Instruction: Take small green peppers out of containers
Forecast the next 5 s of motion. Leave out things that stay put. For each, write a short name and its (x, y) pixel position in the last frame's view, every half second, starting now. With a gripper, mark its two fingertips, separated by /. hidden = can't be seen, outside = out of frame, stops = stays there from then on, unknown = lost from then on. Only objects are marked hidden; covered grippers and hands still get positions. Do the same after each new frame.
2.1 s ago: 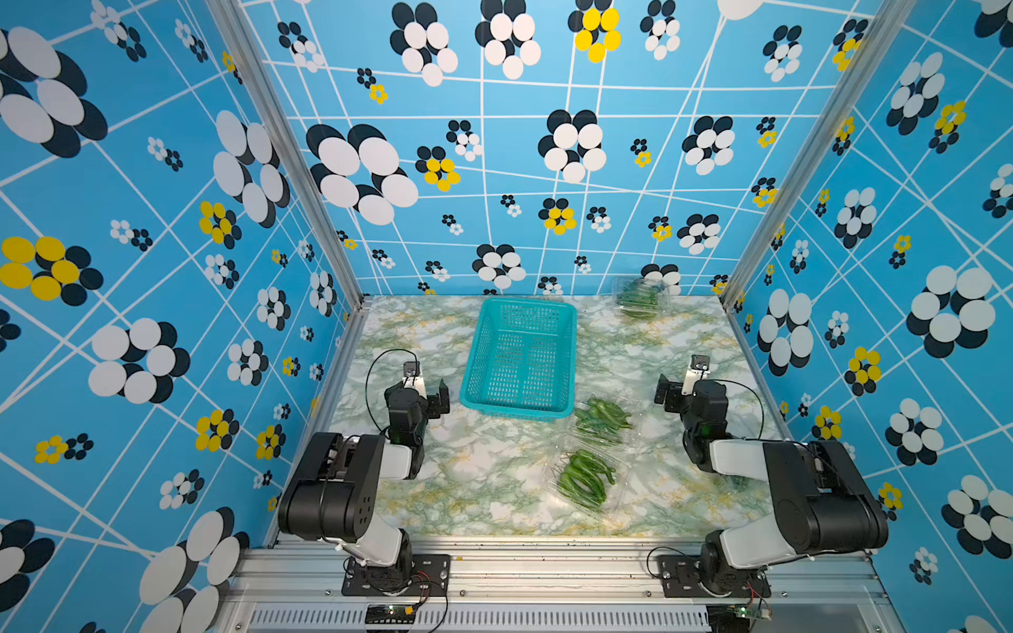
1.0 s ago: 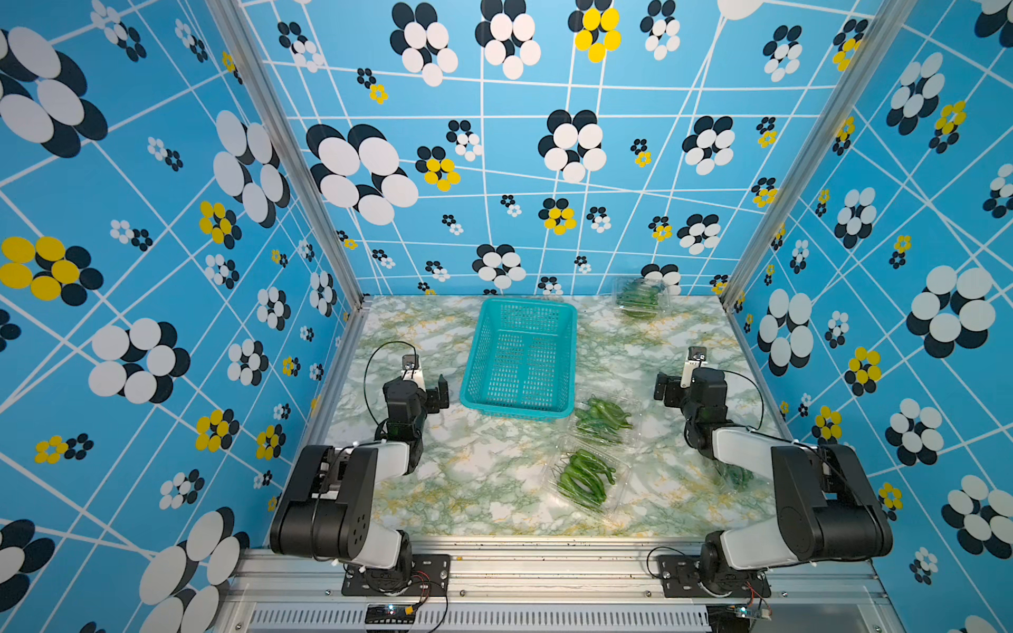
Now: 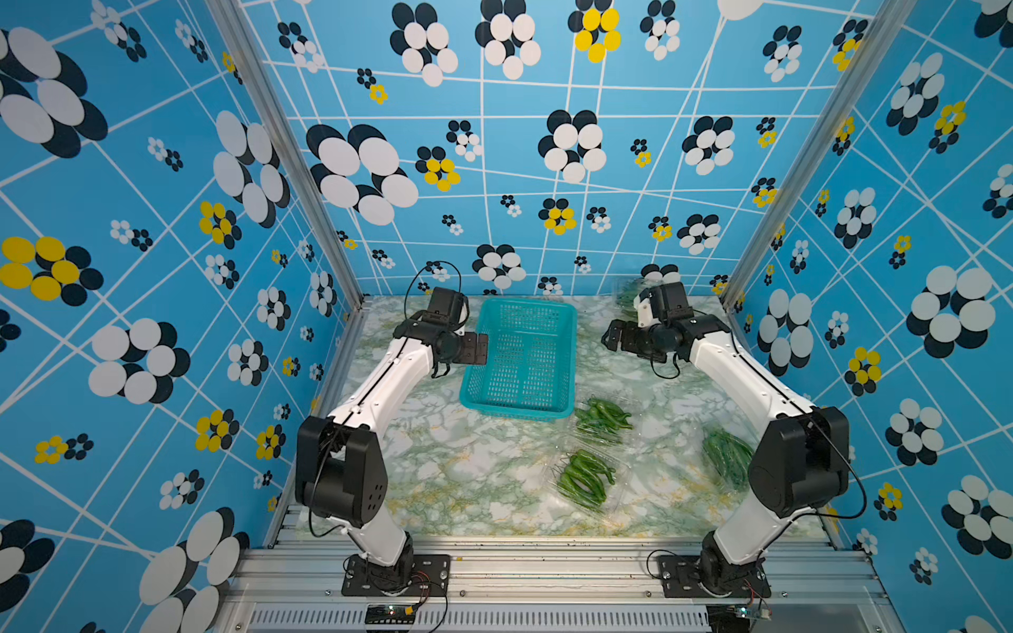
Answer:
teal plastic basket: (521, 356) (521, 356) (519, 356) (502, 355) (460, 354) (419, 359) stops
robot's left gripper: (446, 349)/(483, 351) (461, 357)/(496, 358) (463, 361)/(488, 361) (462, 365)/(469, 365) (414, 370)/(421, 368) (364, 379)/(376, 374) (366, 362)/(390, 354) (394, 343)/(421, 338) (495, 366)/(520, 366) (539, 395)/(564, 393) (558, 404)/(581, 401)
robot's right gripper: (603, 340)/(637, 349) (592, 343)/(625, 352) (590, 345)/(623, 354) (587, 345)/(620, 353) (583, 348)/(617, 355) (585, 353)/(620, 359) (592, 355)/(627, 357) (605, 362)/(643, 365) (626, 390)/(664, 401) (620, 418)/(655, 434) (614, 420)/(647, 437)

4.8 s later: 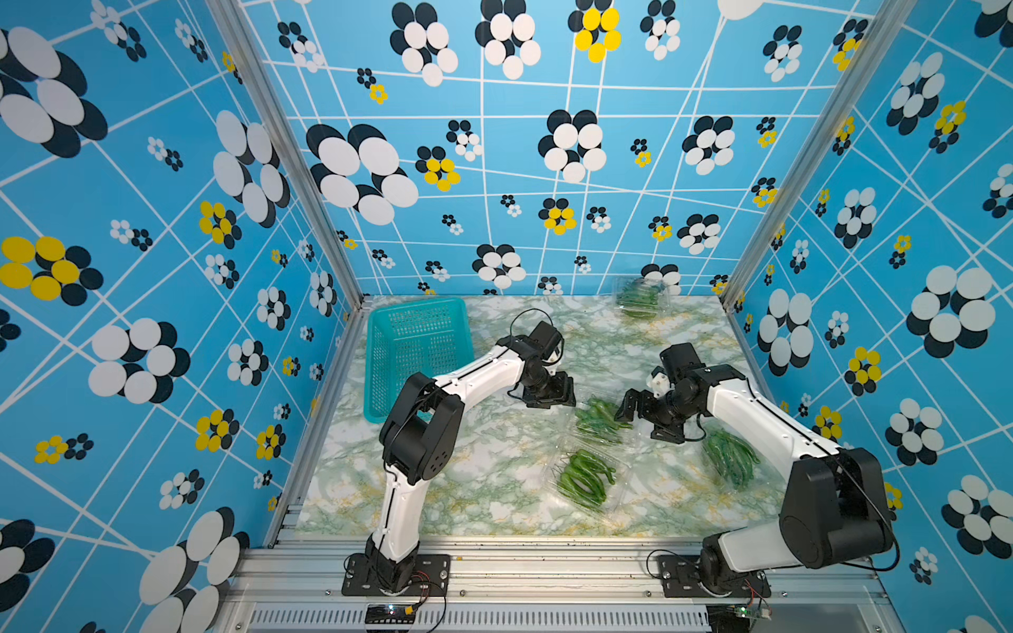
clear container of green peppers: (600, 419) (595, 404) (589, 388) (584, 372) stops
robot's left gripper: (552, 406)/(575, 404) (570, 403)/(585, 400) (574, 391)/(584, 388) (558, 351)/(569, 346) (538, 337)/(555, 331) (534, 387)/(550, 379) (552, 392)/(563, 386) (554, 382)/(565, 375) (550, 375)/(560, 367) (541, 377)/(551, 369) (543, 365)/(554, 358)
robot's right gripper: (616, 419)/(650, 436) (610, 423)/(639, 438) (606, 410)/(628, 424) (587, 374)/(609, 392) (596, 365)/(624, 378) (595, 337)/(622, 336) (590, 355)/(614, 350) (583, 355)/(605, 352) (582, 364)/(605, 361) (581, 351)/(604, 349) (580, 351)/(603, 350)

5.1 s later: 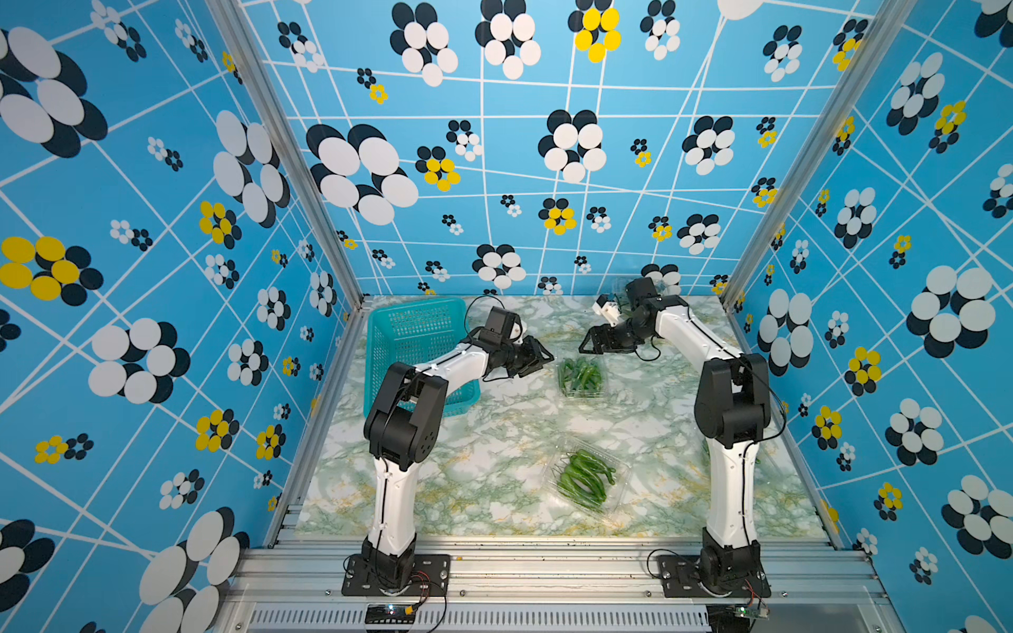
robot's left gripper: (543, 365)/(553, 358) (542, 370)/(551, 364) (543, 370)/(551, 363) (541, 379)/(550, 373) stops

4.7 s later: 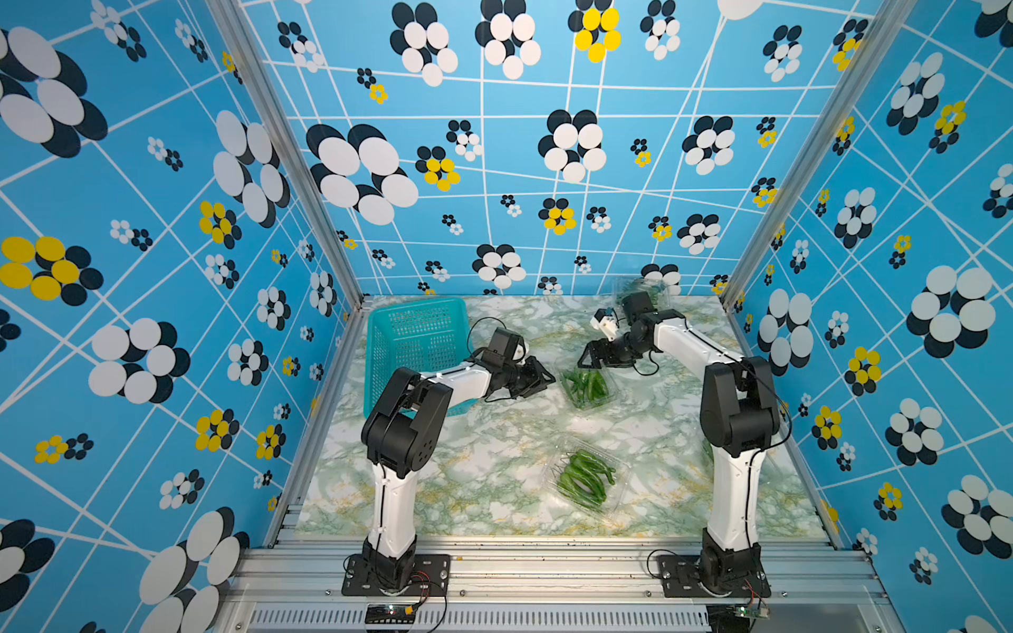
robot's right gripper: (579, 365)/(601, 365) (578, 365)/(600, 364) (578, 365)/(600, 364) (578, 365)/(599, 365) (578, 366)/(599, 365) (576, 358)/(597, 357) (589, 345)/(615, 345) (566, 353)/(592, 343) (562, 393)/(585, 381) stops

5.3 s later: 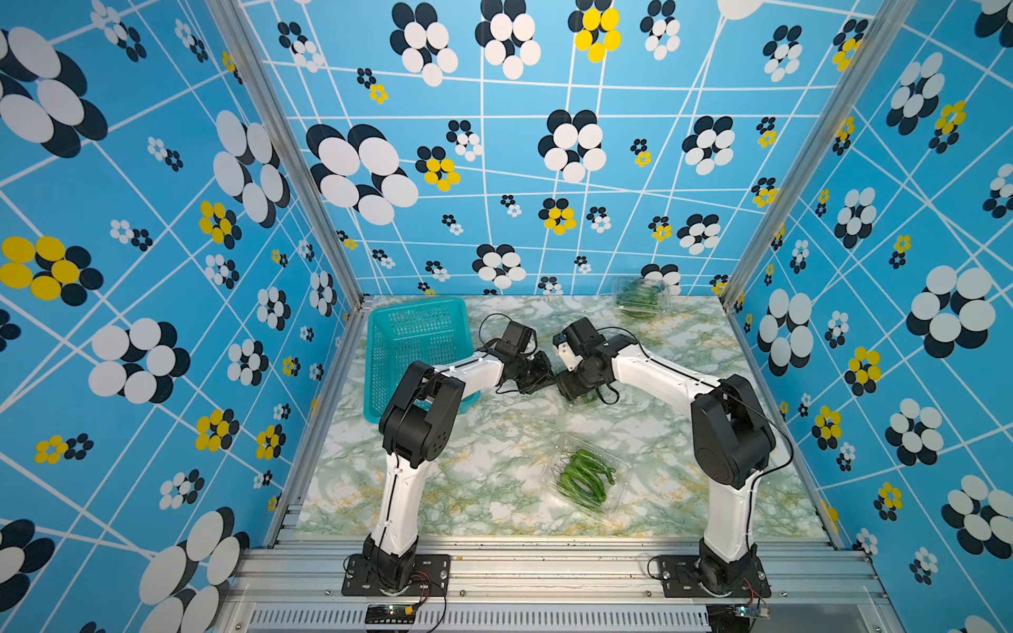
clear container of green peppers: (579, 381) (578, 380) (576, 378) (574, 376) (571, 375) (560, 374) (549, 374) (542, 374) stops
robot's left gripper: (556, 381)/(558, 379) (556, 380)/(558, 378) (557, 381)/(559, 379) (555, 379)/(557, 378) (554, 382)/(555, 381) (548, 383)/(550, 382) (525, 379)/(529, 376) (519, 372)/(530, 365) (513, 367)/(525, 360) (500, 368)/(512, 361) (488, 367)/(500, 359)
robot's right gripper: (561, 392)/(579, 383) (563, 391)/(573, 386) (567, 390)/(567, 390) (572, 376)/(572, 376) (581, 354)/(581, 353) (583, 319)/(588, 318) (582, 317)/(600, 315) (583, 314)/(600, 311) (567, 318)/(587, 311) (532, 363)/(547, 354) (528, 369)/(542, 360)

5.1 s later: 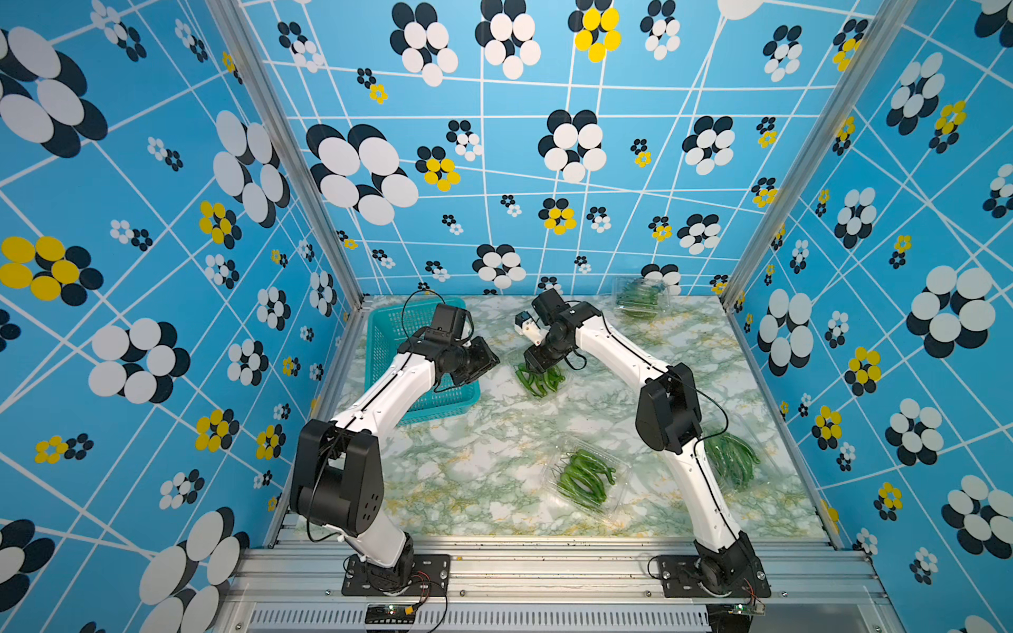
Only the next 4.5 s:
robot's right gripper: (528, 370)/(542, 360) (526, 369)/(537, 360) (522, 375)/(533, 367) (524, 378)/(532, 371) stops

